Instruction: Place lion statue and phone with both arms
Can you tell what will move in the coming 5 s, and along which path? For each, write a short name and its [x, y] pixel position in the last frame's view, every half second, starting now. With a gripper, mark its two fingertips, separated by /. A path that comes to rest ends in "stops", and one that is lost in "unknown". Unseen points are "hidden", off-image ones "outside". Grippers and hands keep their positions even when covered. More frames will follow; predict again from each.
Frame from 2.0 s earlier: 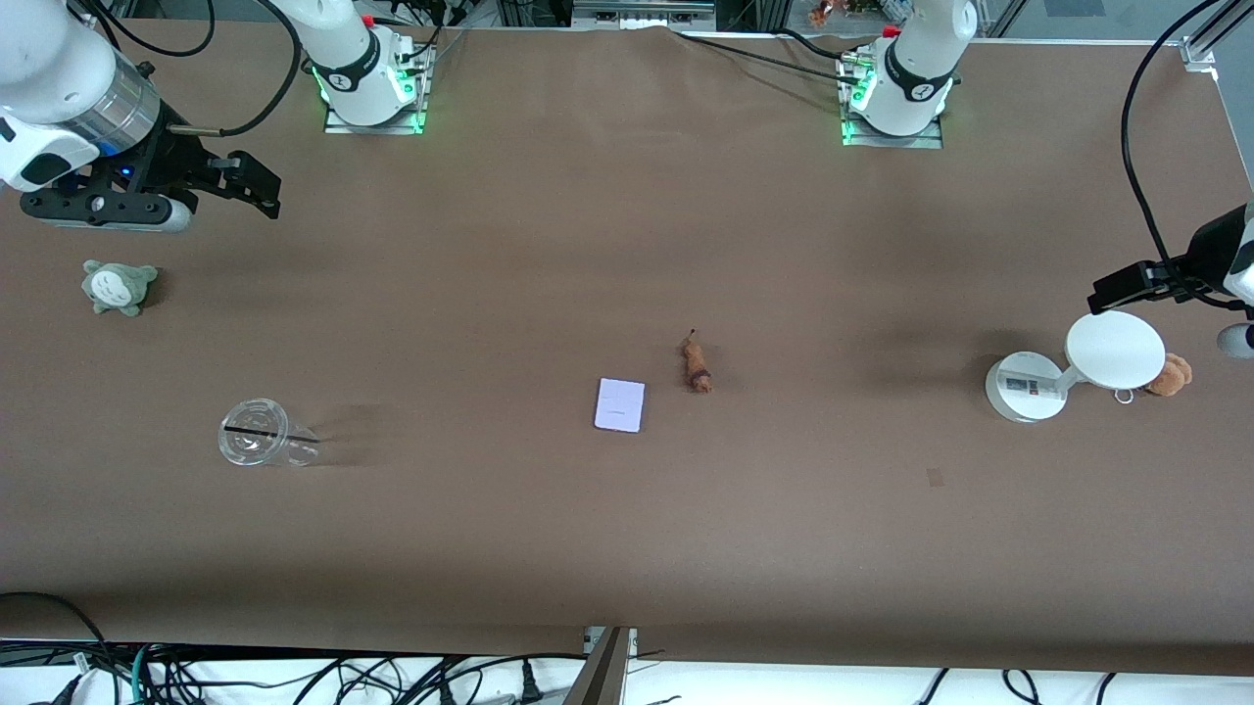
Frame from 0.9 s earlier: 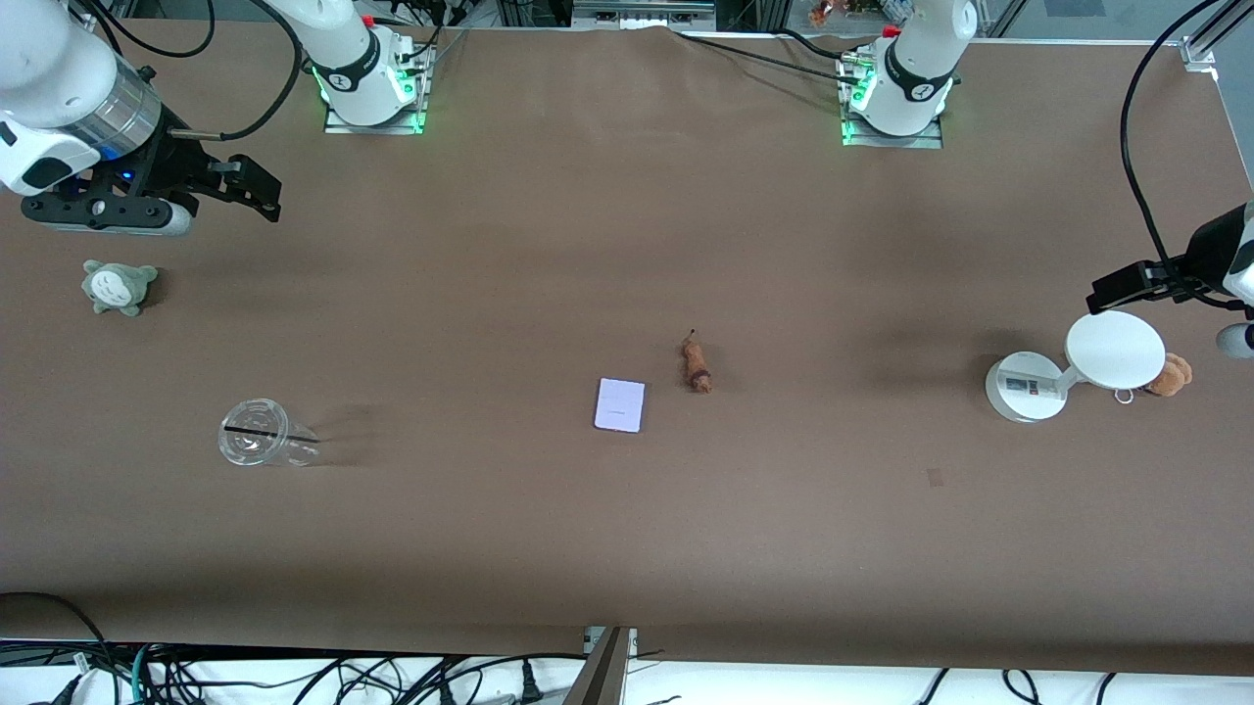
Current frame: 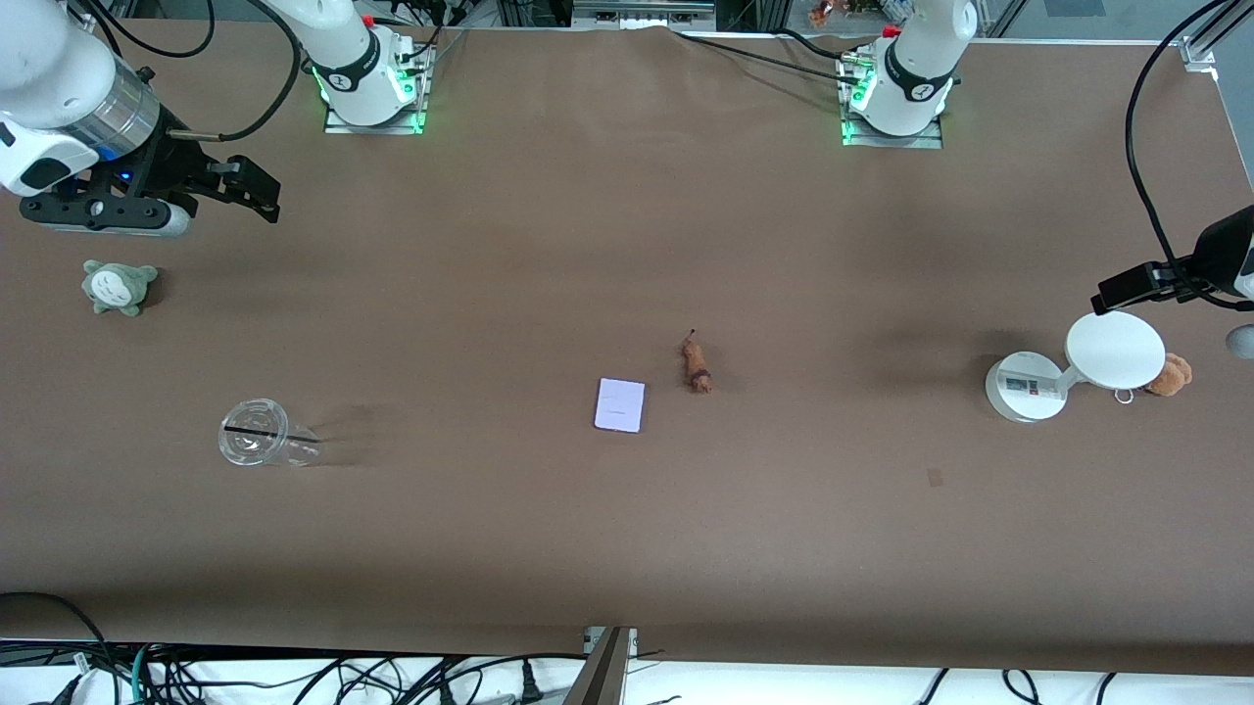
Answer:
robot's left gripper: [1096, 306]/[1172, 294] [1096, 306]/[1172, 294] [1093, 308]/[1168, 296] [1071, 320]/[1144, 311] [902, 358]/[969, 350] [755, 385]/[815, 380] [687, 388]/[742, 383] [670, 376]/[721, 371] [667, 373]/[718, 367] [687, 375]/[707, 373] [746, 389]/[767, 386]
robot's right gripper: [198, 212]/[273, 217] [198, 212]/[273, 217] [198, 212]/[273, 217] [198, 212]/[273, 217] [198, 212]/[273, 217] [201, 215]/[275, 220] [220, 238]/[293, 241] [321, 317]/[385, 320] [382, 359]/[443, 366] [413, 373]/[470, 382] [482, 392]/[535, 404]

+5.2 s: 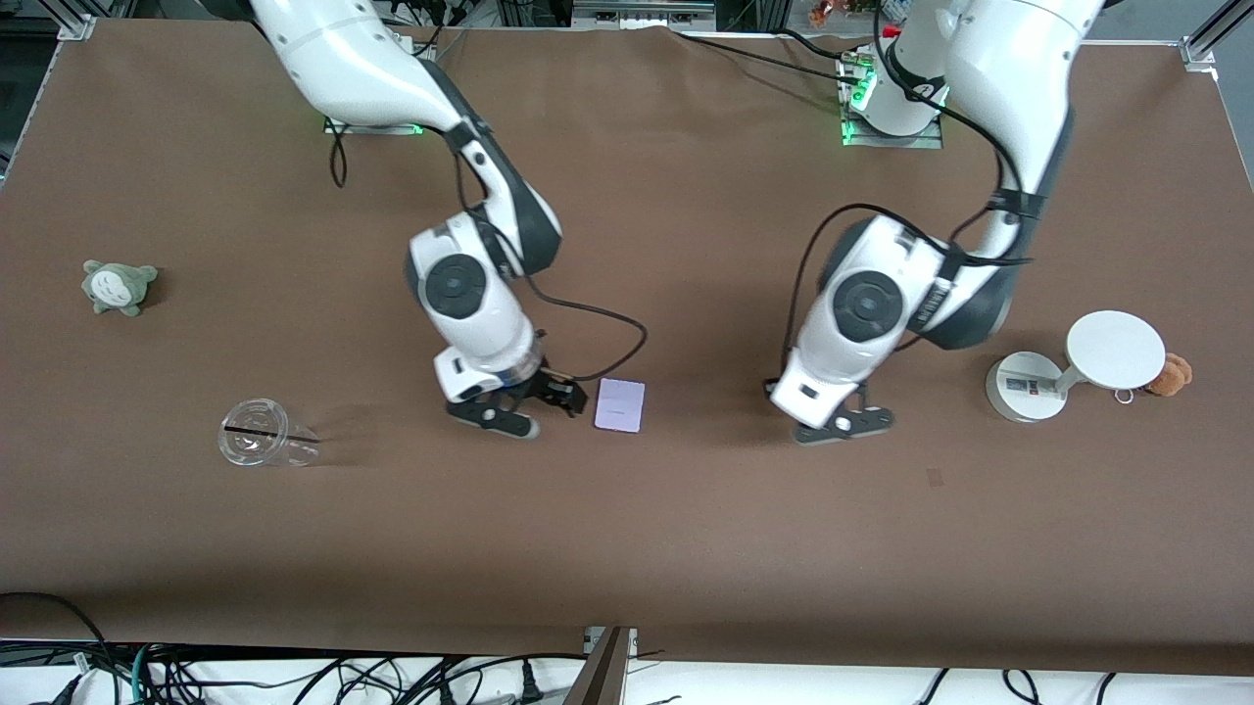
small brown lion statue: hidden [921, 392] [961, 392] [978, 388] stops
lavender folded phone: [619, 405] [619, 405] [619, 405] [619, 405] [619, 406] [611, 410] [571, 431] [486, 454] [440, 454] [404, 452] [404, 452]
robot's left gripper: [788, 400]/[810, 396] [913, 417]/[935, 414] [950, 409]/[971, 408] [977, 401]/[998, 401] [974, 396]/[995, 396] [970, 396]/[999, 397] [963, 395]/[1021, 399] [980, 390]/[1046, 393] [1052, 363]/[1130, 363] [1077, 340]/[1158, 338] [1083, 330]/[1167, 330]
robot's right gripper: [518, 397]/[569, 411] [569, 407]/[617, 423] [586, 398]/[635, 409] [593, 398]/[642, 407] [595, 398]/[642, 406] [594, 403]/[636, 410] [550, 424]/[594, 430] [457, 450]/[504, 449] [380, 452]/[425, 451] [377, 448]/[424, 448] [332, 436]/[389, 437]

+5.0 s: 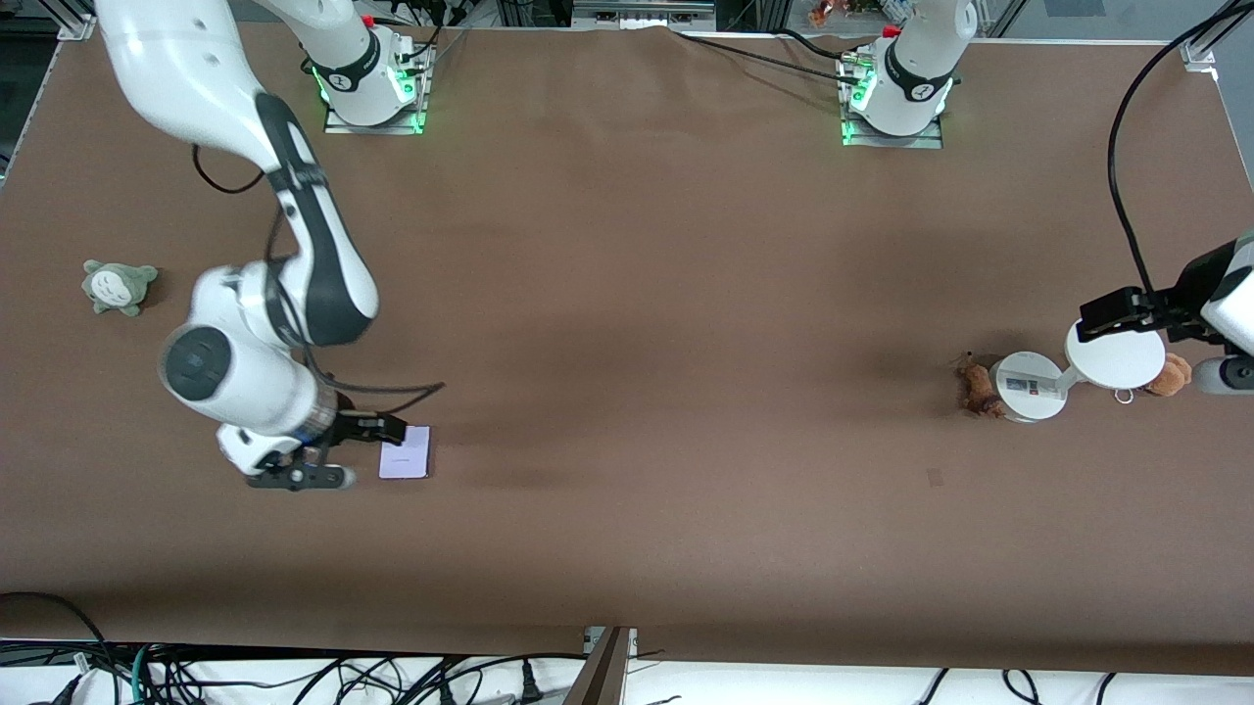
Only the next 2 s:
robot's left gripper: [1081, 333]/[1165, 332] [1097, 289]/[1178, 283] [1076, 270]/[1156, 266] stops
robot's right gripper: [339, 437]/[395, 438] [257, 391]/[320, 394] [158, 269]/[227, 274] [146, 237]/[216, 238] [142, 240]/[214, 238]

